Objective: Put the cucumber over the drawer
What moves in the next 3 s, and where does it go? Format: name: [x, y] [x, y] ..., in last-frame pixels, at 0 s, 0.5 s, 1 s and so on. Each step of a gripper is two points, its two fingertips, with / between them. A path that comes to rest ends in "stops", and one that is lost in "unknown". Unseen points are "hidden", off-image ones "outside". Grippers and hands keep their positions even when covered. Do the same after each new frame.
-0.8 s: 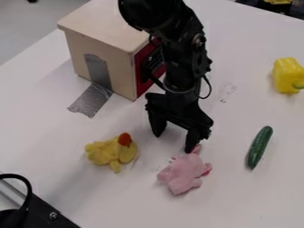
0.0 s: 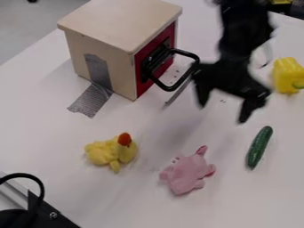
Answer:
green cucumber: [259, 147] [259, 147] [259, 147] [260, 148] [248, 122] [186, 56] [149, 16]
black robot gripper: [202, 107]/[241, 123] [242, 109]/[281, 129] [242, 132]/[274, 150] [248, 141]/[270, 153] [243, 117]/[260, 123] [182, 51]/[198, 57] [146, 12]/[161, 18]

